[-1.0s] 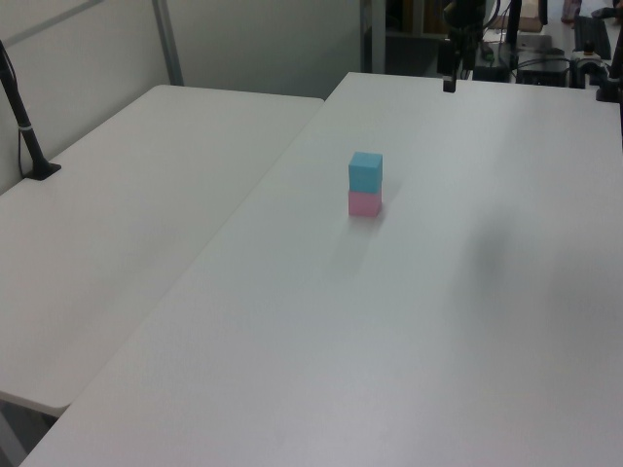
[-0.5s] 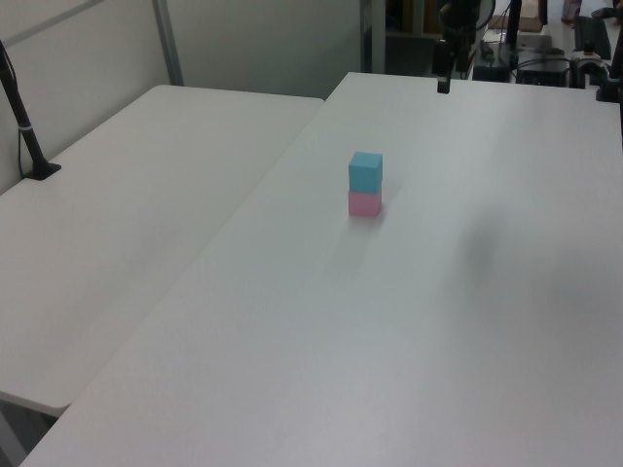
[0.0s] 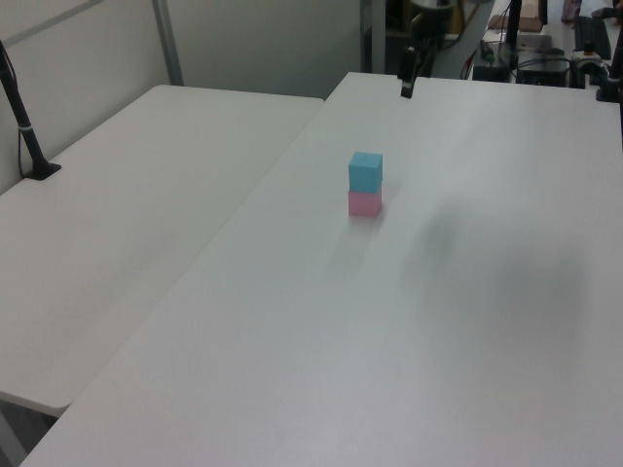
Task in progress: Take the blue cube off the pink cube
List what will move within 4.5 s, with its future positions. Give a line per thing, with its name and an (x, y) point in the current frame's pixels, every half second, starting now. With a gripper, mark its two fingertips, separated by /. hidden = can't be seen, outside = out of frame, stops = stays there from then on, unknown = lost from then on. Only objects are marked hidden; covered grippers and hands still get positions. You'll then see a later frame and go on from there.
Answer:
blue cube: (366, 172) (366, 172) (366, 173) (366, 172) (365, 170) (355, 180) (348, 238) (337, 264) stops
gripper: (425, 78)/(407, 97) (382, 141)/(367, 162) (363, 149)/(349, 171) (361, 153)/(351, 172) (361, 158)/(355, 170) (347, 164)/(342, 177) (338, 219)/(332, 235) (325, 249)/(318, 268) (343, 177)/(325, 205) (432, 93)/(410, 113)

